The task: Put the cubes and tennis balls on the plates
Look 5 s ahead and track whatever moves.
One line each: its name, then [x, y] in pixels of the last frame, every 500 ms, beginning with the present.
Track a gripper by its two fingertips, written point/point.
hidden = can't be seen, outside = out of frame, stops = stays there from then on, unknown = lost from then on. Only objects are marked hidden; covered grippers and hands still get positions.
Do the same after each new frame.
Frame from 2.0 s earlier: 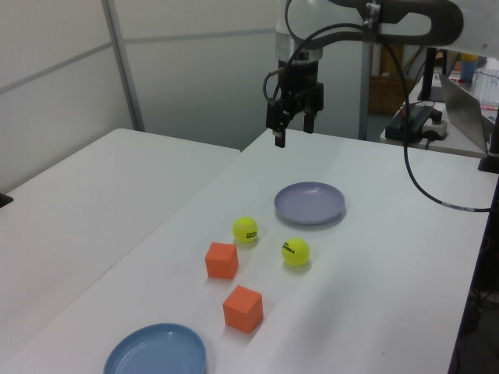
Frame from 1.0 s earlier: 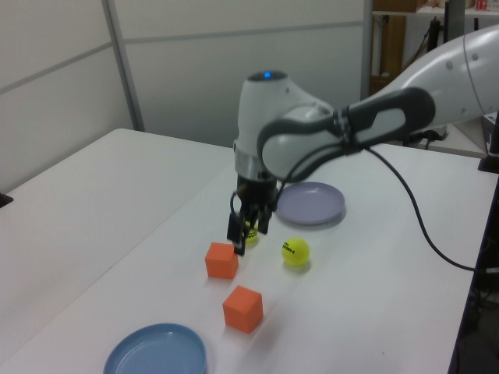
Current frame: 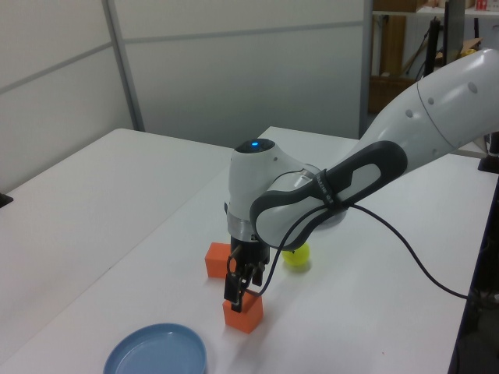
orange cube: [243, 309] [243, 310] [225, 296] [191, 299] [163, 338] [160, 351] stops
gripper: [256, 286]/[237, 310] [255, 293]/[236, 317] [244, 303]/[231, 320] [199, 280]/[183, 296] [172, 328]/[154, 349] [168, 338]/[150, 361] [162, 308]/[132, 335] [198, 240]/[181, 263] [227, 220]/[215, 240] [229, 228]/[217, 247] [233, 243]/[220, 261]

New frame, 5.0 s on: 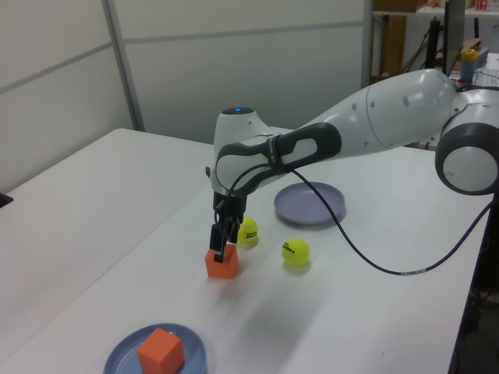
orange cube: [222, 260] [222, 261] [208, 252] [176, 262] [159, 316] [164, 330] stops
gripper: [233, 243]/[220, 261] [233, 248]/[219, 267] [218, 260]/[208, 273] [178, 257]/[165, 271] [163, 310]/[149, 331] [168, 325]/[155, 347] [168, 317]/[151, 347] [195, 252]/[174, 281] [273, 202]/[251, 221] [307, 211]/[285, 228] [307, 233]/[285, 250]

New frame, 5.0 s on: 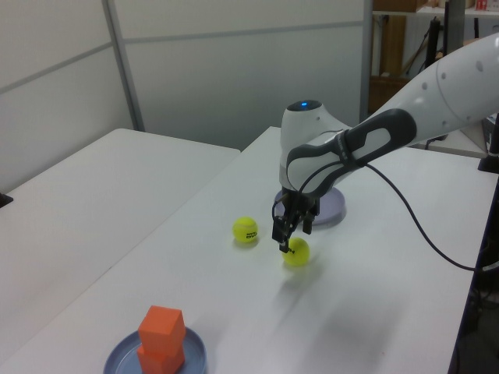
yellow tennis ball: [296, 252] [296, 252] [290, 228] [303, 181] [304, 199] [299, 203] stops
yellow tennis ball: [245, 230] [245, 230] [245, 230] [245, 230] [245, 230] [245, 230] [245, 230] [244, 230] [244, 230] [241, 215] [273, 181]
gripper: [307, 233]/[285, 250] [307, 244]/[286, 262] [295, 233]/[279, 244] [311, 182]/[294, 188] [310, 203]/[294, 210] [304, 189]/[280, 198] [268, 190]/[244, 197] [256, 216]/[232, 224] [256, 228]/[237, 236] [254, 230]/[238, 236] [283, 177]/[265, 181]

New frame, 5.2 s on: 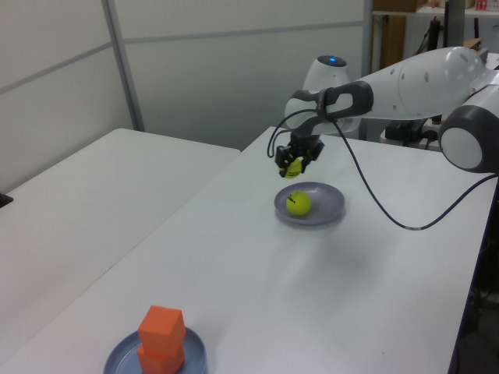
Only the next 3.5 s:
yellow tennis ball: [291, 167] [304, 180] [305, 186] stops
gripper: [300, 172]/[283, 176] [315, 185]/[297, 189] [317, 179]/[291, 184] [302, 153]/[275, 158] [293, 151]/[266, 163] [289, 151]/[262, 163] [287, 157]/[260, 170] [287, 154]/[260, 167]

